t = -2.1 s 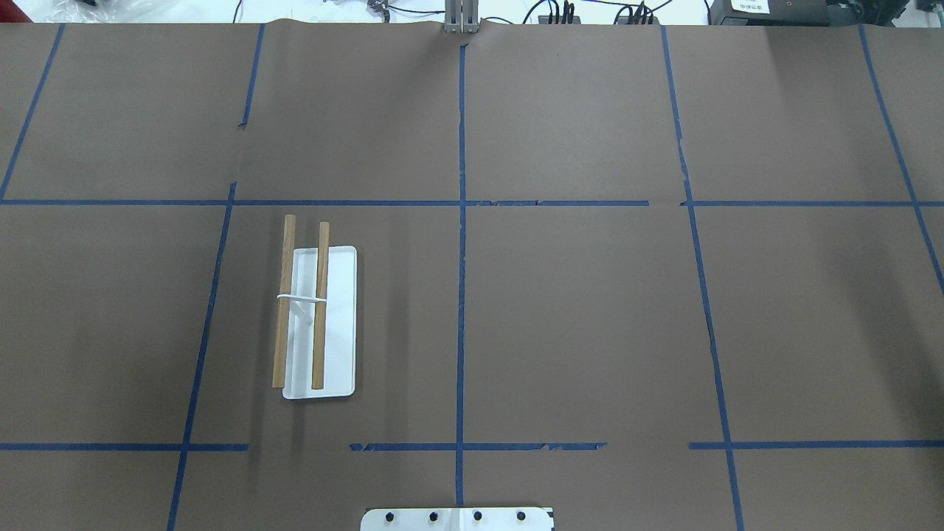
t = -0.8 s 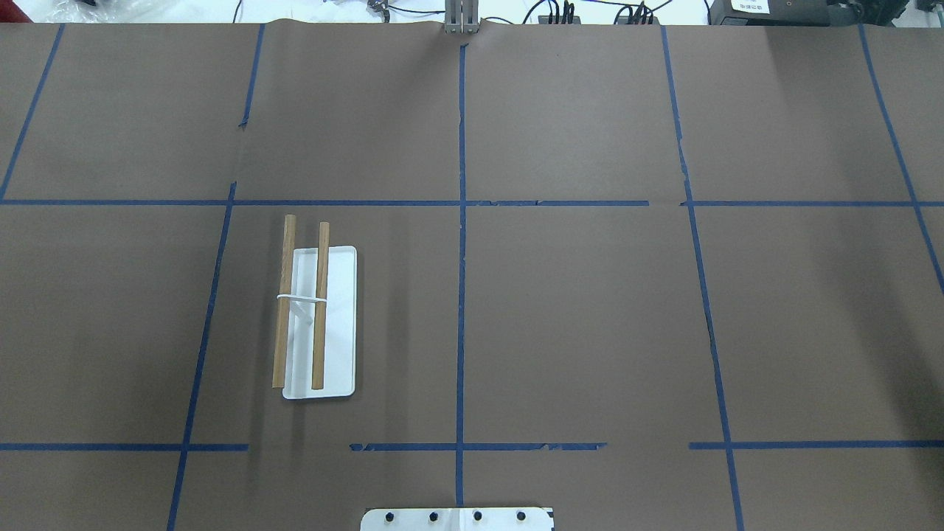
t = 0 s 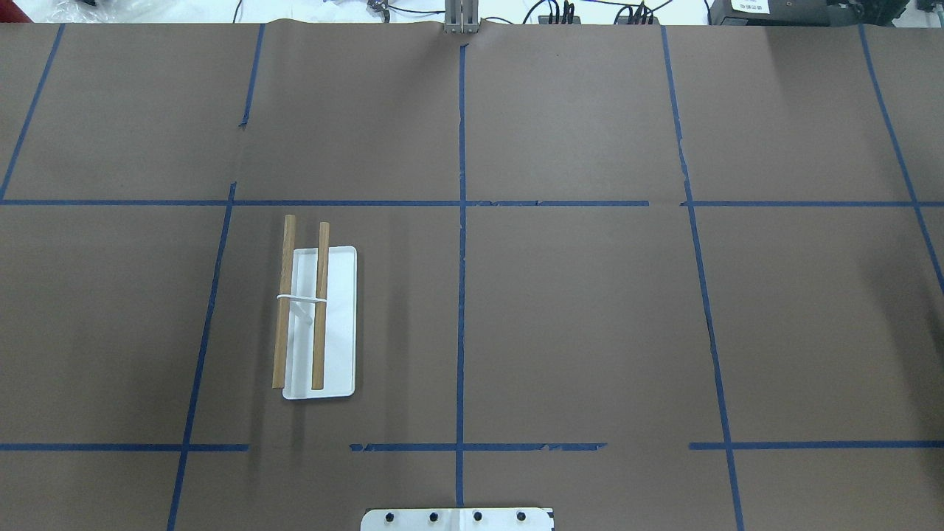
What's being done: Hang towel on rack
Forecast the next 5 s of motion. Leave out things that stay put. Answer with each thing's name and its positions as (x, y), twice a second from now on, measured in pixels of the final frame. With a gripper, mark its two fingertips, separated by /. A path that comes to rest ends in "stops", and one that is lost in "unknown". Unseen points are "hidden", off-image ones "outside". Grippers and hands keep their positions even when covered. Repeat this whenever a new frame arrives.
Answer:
purple towel: hidden hidden hidden hidden hidden (802, 245) (626, 249) (465, 264) (435, 253) (428, 230) (434, 214)
robot's left gripper: outside outside outside outside outside outside outside (76, 110)/(125, 69) (232, 158)/(281, 105) (324, 184)/(359, 114) (371, 190)/(399, 117)
robot's right gripper: outside outside outside outside outside (882, 196)/(885, 197) (634, 187)/(637, 189) (461, 212)/(465, 215) (414, 186)/(418, 188) (428, 163)/(431, 166) (435, 149)/(439, 152)

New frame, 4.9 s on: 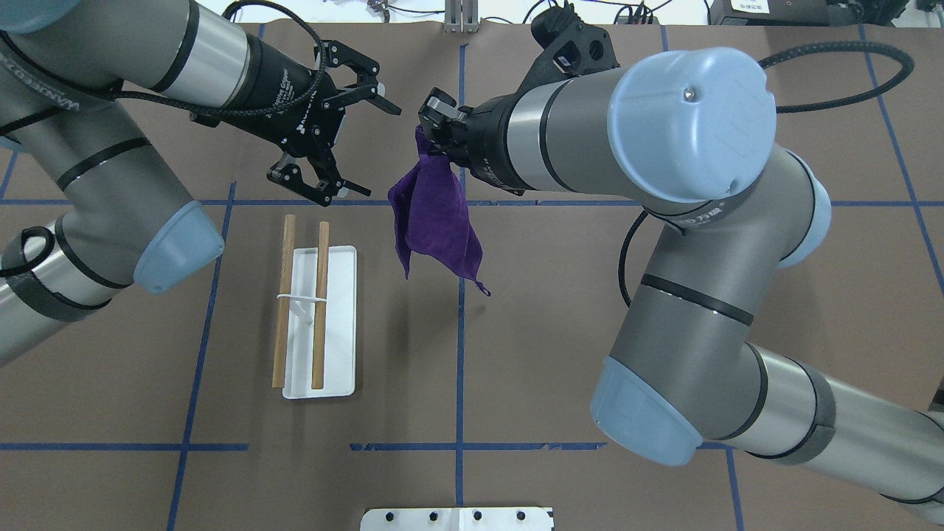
purple towel: (435, 214) (430, 216) (433, 217) (433, 218) (434, 213) (415, 229) (376, 267) (336, 298) (284, 288) (280, 287) (296, 289)
robot's left gripper: (367, 189)/(395, 116) (379, 194)/(404, 124) (390, 202)/(412, 140) (408, 177)/(409, 175) (408, 177)/(409, 176) (415, 184)/(416, 182) (370, 220)/(371, 219) (282, 260)/(283, 259) (181, 267)/(182, 266) (166, 272)/(168, 269) (149, 282)/(175, 257)
robot's right gripper: (436, 148)/(440, 151) (431, 150)/(434, 153) (429, 149)/(433, 152) (430, 148)/(433, 151) (432, 144)/(463, 168) (485, 160)/(544, 199) (538, 169)/(596, 202) (548, 164)/(607, 195) (550, 162)/(608, 193) (551, 161)/(609, 193) (558, 162)/(616, 193)

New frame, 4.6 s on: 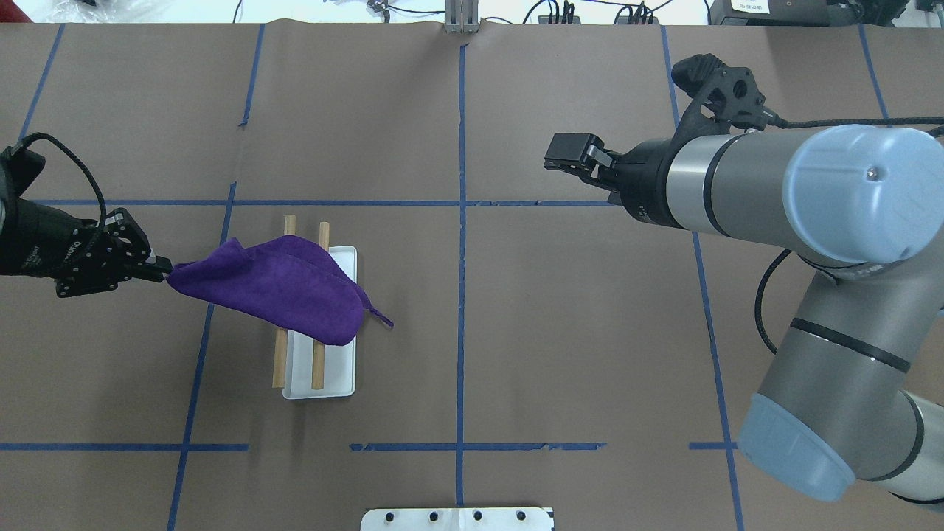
purple towel: (280, 288) (300, 289) (314, 291) stops
robot's left gripper: (165, 272)/(168, 269) (140, 284)/(174, 251) (85, 249)/(128, 228) outside outside outside outside outside outside outside outside
robot's right gripper: (551, 161)/(609, 192) (563, 162)/(620, 192) (656, 176)/(716, 191) (819, 179)/(881, 182) outside outside outside outside stops

